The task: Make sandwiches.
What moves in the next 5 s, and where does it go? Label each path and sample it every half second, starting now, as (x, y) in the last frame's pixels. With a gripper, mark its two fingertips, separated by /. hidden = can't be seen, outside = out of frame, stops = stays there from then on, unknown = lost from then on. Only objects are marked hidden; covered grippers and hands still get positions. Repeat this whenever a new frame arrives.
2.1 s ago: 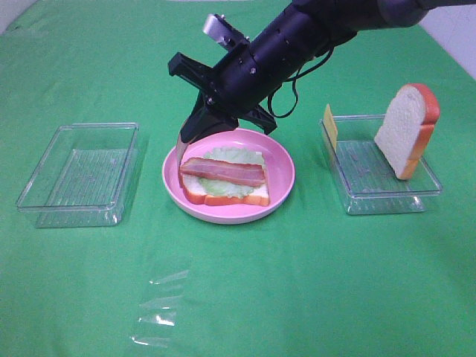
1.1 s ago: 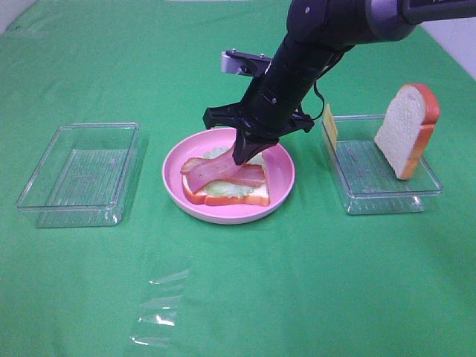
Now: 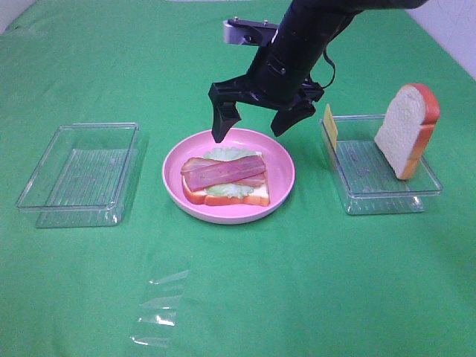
yellow cheese slice: (330, 133) (330, 133) (330, 133) (330, 133) (330, 133) (331, 133) (332, 134) (334, 116) (314, 83) (270, 94) (250, 125)
black robot gripper: (218, 143)/(277, 136) (259, 95)/(325, 92) (299, 109)/(361, 112) (298, 127)/(353, 132) (306, 131)/(346, 134) (317, 132)/(341, 132) (327, 132)/(335, 131) (332, 112)/(337, 111) (315, 75)/(320, 76) (273, 84)/(277, 87) (256, 116)/(260, 119)

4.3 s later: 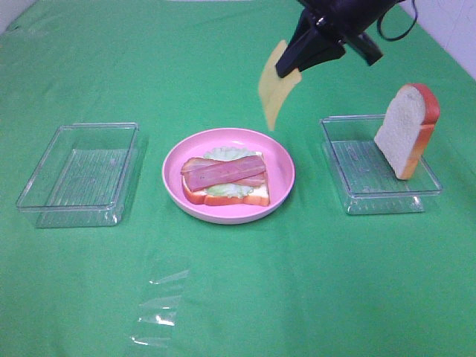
yellow cheese slice: (277, 84) (256, 115) (236, 145) (224, 169) (228, 173) stops
black robot gripper: (278, 73)/(283, 77) (262, 105)/(266, 109) (245, 138)/(249, 141) (226, 152)/(247, 159) (229, 118)/(284, 128) (297, 66)/(360, 72) (372, 56)/(437, 65) (396, 103)/(461, 112) (389, 122)/(447, 131) (404, 125)/(435, 124) (410, 126)/(430, 122)

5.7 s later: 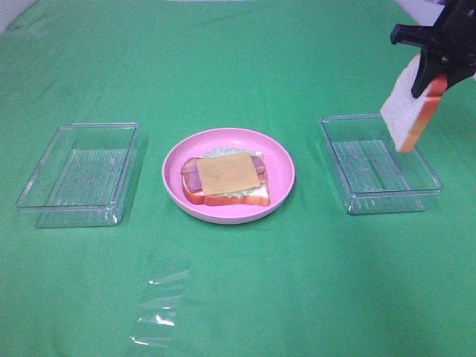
white bread slice: (414, 102) (357, 88) (300, 73) (221, 126) (215, 143) (217, 152) (220, 160) (223, 165) (227, 170) stops
black robot gripper: (415, 97)/(437, 94) (362, 83)/(384, 85) (308, 69)/(331, 76) (226, 119)/(247, 127) (219, 136)/(240, 144) (218, 141)/(245, 154) (217, 145)/(251, 163) (232, 144)/(272, 162) (266, 133)/(314, 146) (328, 129)/(371, 135) (394, 146)/(425, 151)

